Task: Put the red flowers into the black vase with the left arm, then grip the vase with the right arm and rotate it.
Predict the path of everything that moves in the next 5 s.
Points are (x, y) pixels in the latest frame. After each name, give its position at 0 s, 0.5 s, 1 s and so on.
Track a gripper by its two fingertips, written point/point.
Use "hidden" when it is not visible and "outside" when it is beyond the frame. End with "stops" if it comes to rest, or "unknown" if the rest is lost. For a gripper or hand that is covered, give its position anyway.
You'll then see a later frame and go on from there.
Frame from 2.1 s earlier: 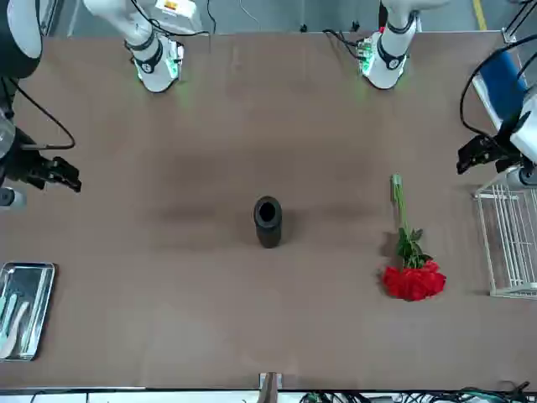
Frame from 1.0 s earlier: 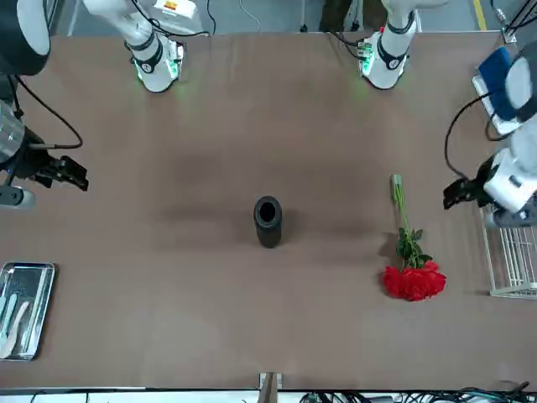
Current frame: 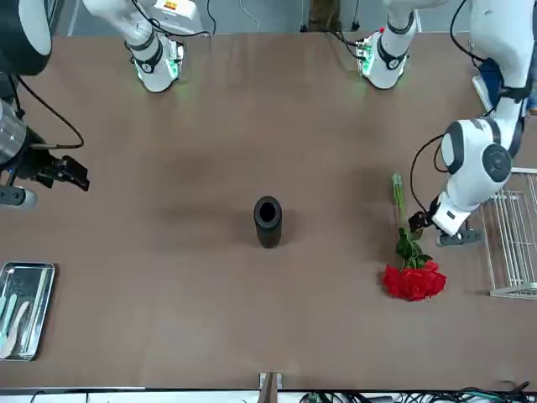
red rose bouquet: (412, 254) (412, 254) (412, 254) (413, 254) (419, 256) (434, 260) (460, 256) (487, 252) (432, 215) (378, 178) (330, 158)
right gripper: (412, 232)/(409, 221) (402, 233)/(400, 222) (400, 234)/(400, 222) (398, 234)/(400, 223) (404, 232)/(408, 226) (412, 234)/(416, 228) (421, 233)/(426, 225) (430, 233)/(435, 221) (383, 216)/(390, 207) (337, 200)/(344, 193) (298, 186)/(306, 182)

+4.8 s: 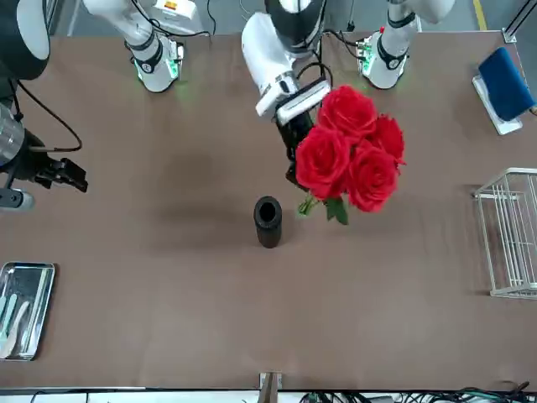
red rose bouquet: (346, 156) (307, 160) (289, 156) (279, 160) (276, 164) (278, 173) (277, 188) (276, 203) (275, 207) stops
right gripper: (309, 190)/(317, 185) (282, 181)/(290, 177) (271, 175)/(279, 172) (264, 179)/(273, 176) (262, 182)/(271, 178) (264, 188)/(273, 184) (261, 195)/(277, 188) (258, 203)/(281, 192) (256, 206)/(284, 194) (253, 205)/(283, 190) (247, 183)/(275, 166)

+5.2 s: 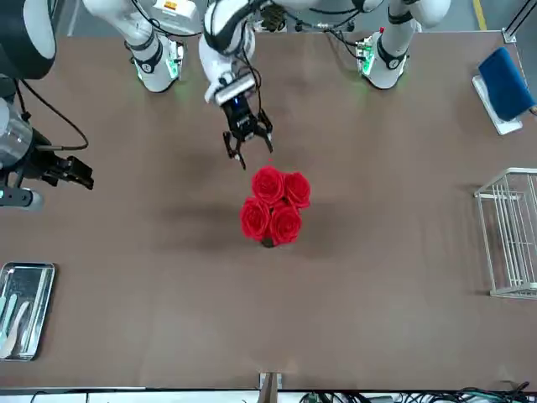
red rose bouquet: (274, 207) (274, 207) (274, 207) (276, 207) (277, 206) (277, 205) (273, 201) (269, 197) (263, 187) (257, 174) (251, 162)
black vase: (268, 222) (268, 222) (268, 222) (268, 222) (269, 222) (270, 221) (271, 220) (272, 219) (265, 220) (257, 221) (249, 221)
left gripper: (91, 189)/(91, 175) (114, 186)/(112, 172) (191, 195)/(189, 181) (221, 207)/(219, 190) (251, 219)/(249, 199) (275, 228)/(273, 206) (276, 225)/(271, 205) (278, 223)/(270, 204) (273, 220)/(261, 206) (267, 217)/(250, 208) (260, 215)/(239, 210)
right gripper: (244, 169)/(271, 152) (250, 128)/(279, 107) (309, 160)/(337, 128) (358, 179)/(375, 153) (408, 198)/(412, 178) (445, 210)/(440, 195) (435, 196)/(431, 180) (424, 182)/(421, 164) (434, 177)/(433, 160) (449, 175)/(449, 159) (464, 173)/(466, 157)

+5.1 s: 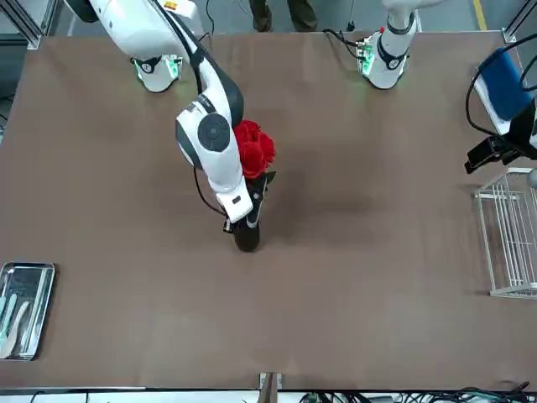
red rose bouquet: (249, 160) (249, 162) (248, 165) (247, 171) (247, 175) (246, 180) (245, 191) (244, 201) stops
black vase: (248, 222) (246, 225) (245, 228) (244, 230) (244, 231) (242, 231) stops
left gripper: (258, 214)/(237, 211) (258, 217)/(235, 214) (257, 221)/(234, 216) (256, 225)/(233, 216) (254, 229)/(230, 212) (245, 234)/(223, 206) (222, 230)/(203, 204) (198, 227)/(183, 202) (156, 196)/(145, 172) (96, 174)/(93, 158) (72, 183)/(71, 169)

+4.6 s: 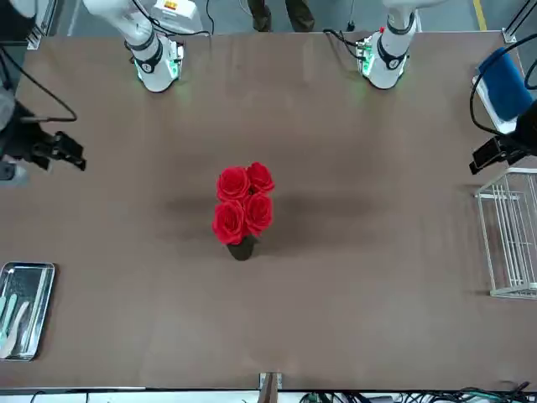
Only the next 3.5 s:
left gripper: (84, 170)/(82, 156) (69, 186)/(68, 172) (70, 198)/(69, 185) (70, 199)/(69, 185) (70, 199)/(69, 185) (68, 199)/(68, 185) stops

